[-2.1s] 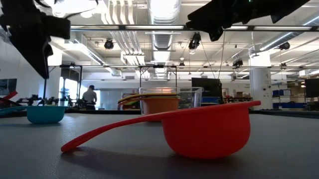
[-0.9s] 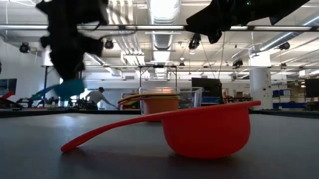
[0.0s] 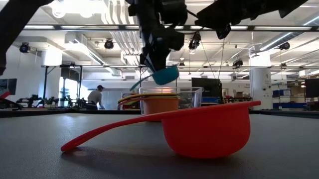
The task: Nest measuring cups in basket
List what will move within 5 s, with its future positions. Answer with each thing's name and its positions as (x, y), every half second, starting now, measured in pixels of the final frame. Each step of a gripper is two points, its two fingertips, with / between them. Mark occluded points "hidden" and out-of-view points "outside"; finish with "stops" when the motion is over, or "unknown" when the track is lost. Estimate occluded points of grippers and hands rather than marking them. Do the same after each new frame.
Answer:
teal measuring cup: (160, 77) (156, 87) (153, 98) stops
red measuring cup: (185, 129) (185, 129) (185, 129) (185, 129) (185, 129) (185, 129) (185, 129) (183, 115) (156, 61) (153, 79) (153, 91)
robot's left gripper: (162, 82)/(162, 82) (155, 95)/(156, 94) (154, 92)/(158, 89) (148, 53)/(150, 48) (128, 10)/outside (120, 12)/(118, 0) (109, 7)/outside (108, 0)/outside stops
robot's right gripper: (196, 17)/(195, 23) (197, 18)/(195, 24) (196, 18)/(195, 24) (198, 22)/(196, 27) (198, 11)/(196, 18) (201, 28)/(197, 37) (200, 76)/(197, 86) (214, 115)/(211, 120) (163, 61)/(163, 61) (164, 84)/(164, 84) (165, 92)/(166, 92)

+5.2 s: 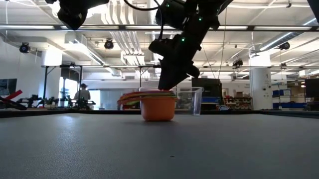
blue measuring cup: hidden hidden hidden hidden hidden (254, 74) (172, 62) (152, 85) (156, 90) (157, 93) (156, 93)
robot's left gripper: outside outside outside outside outside outside outside (107, 3)/outside (108, 5)/outside (114, 23)/(112, 14) (141, 59)/(137, 58)
robot's right gripper: (164, 88)/(167, 89) (228, 38)/(225, 46) outside outside outside (228, 77)/(228, 77) (179, 65)/(179, 65) (163, 91)/(163, 91) (170, 91)/(172, 91) (171, 61)/(175, 64) (195, 35)/(199, 40)

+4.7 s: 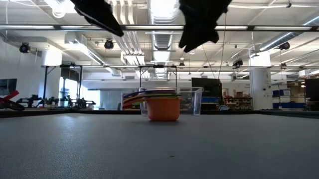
teal measuring cup: (158, 99) (158, 98) (158, 97) (158, 97) (158, 97) (159, 97) (165, 99) (166, 100) (166, 96) (167, 98) (168, 99)
red measuring cup: (158, 96) (157, 96) (156, 95) (156, 94) (156, 94) (157, 95) (164, 97) (166, 97) (165, 93) (167, 95) (168, 97)
blue measuring cup: (157, 93) (156, 93) (155, 93) (155, 92) (155, 92) (156, 93) (163, 94) (165, 94) (163, 91) (165, 93) (166, 94)
orange measuring cup: (159, 108) (160, 107) (160, 105) (160, 105) (160, 105) (162, 105) (166, 108) (167, 108) stops
yellow measuring cup: (159, 102) (159, 101) (159, 100) (159, 99) (159, 99) (160, 100) (166, 102) (167, 102) stops
green measuring cup: (159, 105) (160, 104) (160, 103) (160, 102) (160, 102) (161, 102) (167, 105) (168, 105) stops
robot's left gripper: (122, 35)/(120, 31) (146, 76)/(140, 79) (151, 91)/(144, 100) (149, 92)/(143, 99) (143, 61)/(141, 63) (143, 70)/(144, 70) (154, 72)/(157, 72) (165, 88)/(167, 90) (156, 95)/(157, 98) (151, 93)/(151, 95) (146, 94)/(146, 96)
robot's right gripper: (182, 48)/(186, 52) (201, 35)/(203, 40) (201, 34)/(203, 39) (201, 36)/(203, 40) (183, 51)/(184, 54) (157, 85)/(157, 85) (168, 90)/(168, 90) (171, 75)/(171, 75) (174, 97)/(174, 97) (177, 97)/(177, 97) (167, 92)/(167, 92)

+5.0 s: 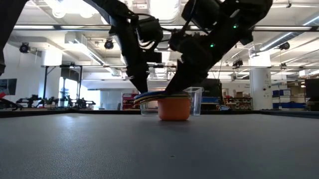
robot's left gripper: (146, 94)/(146, 96) (142, 102)/(143, 105) (143, 103)/(143, 104) (141, 98)/(141, 99) (135, 74)/(135, 73) (141, 73)/(143, 70) (151, 88)/(154, 87) (151, 101)/(154, 102) (150, 104)/(152, 104) (146, 114)/(148, 116) (146, 116)/(147, 117)
robot's right gripper: (167, 92)/(167, 92) (153, 106)/(153, 106) (151, 106)/(151, 106) (150, 103)/(150, 103) (156, 73)/(156, 73) (191, 46)/(191, 46) (201, 44)/(201, 44) stops

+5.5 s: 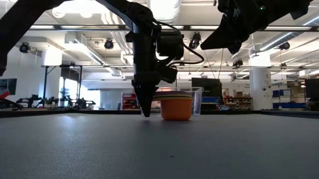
teal measuring cup: (171, 99) (168, 78) (166, 57) (165, 51) (166, 55) (170, 75) (170, 90) (168, 99) (168, 102) stops
red measuring cup: (170, 97) (168, 76) (165, 55) (164, 49) (165, 53) (170, 73) (169, 88) (167, 97) (168, 100) stops
blue measuring cup: (169, 95) (167, 74) (164, 53) (163, 47) (164, 51) (169, 72) (169, 87) (167, 96) (167, 99) stops
orange measuring cup: (172, 108) (170, 86) (168, 64) (168, 57) (168, 59) (172, 80) (171, 95) (169, 104) (169, 107) stops
yellow measuring cup: (171, 102) (169, 81) (166, 59) (166, 53) (167, 56) (171, 77) (170, 92) (168, 101) (168, 104) stops
green measuring cup: (172, 105) (170, 83) (167, 61) (167, 55) (167, 58) (171, 78) (171, 93) (169, 102) (169, 105) stops
robot's left gripper: (146, 116)/(147, 116) (147, 109)/(148, 110) (148, 83)/(147, 83) (145, 68)/(145, 67) (155, 71)/(155, 70) (162, 88)/(162, 88) (156, 100)/(155, 100) (153, 107)/(152, 107) (155, 96)/(154, 96) (153, 69)/(153, 67) (136, 32)/(136, 31)
robot's right gripper: (201, 46)/(201, 46) (202, 42)/(202, 42) (205, 28)/(205, 28) (206, 11)/(206, 11) (207, 8)/(207, 8) (207, 8)/(207, 8) (207, 8)/(207, 8) (207, 8)/(207, 8) (207, 8)/(207, 8) (208, 5)/(208, 5) outside

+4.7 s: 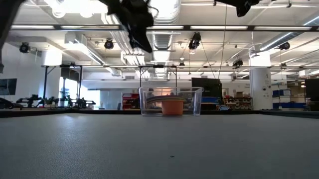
robot's left gripper: (151, 53)/(151, 52) (121, 22)/(121, 21) (81, 3)/(80, 1) (73, 16)/(71, 14) (76, 23)/(76, 23) (77, 38)/(77, 38) (76, 43)/(76, 43) (77, 44)/(77, 44) (76, 37)/(76, 37) stops
robot's right gripper: outside outside outside (244, 8)/(244, 8) (246, 17)/(246, 17) (243, 27)/(243, 27) (245, 48)/(245, 48) (248, 53)/(248, 53) (259, 41)/(259, 41) (262, 42)/(262, 42) (265, 41)/(265, 41)

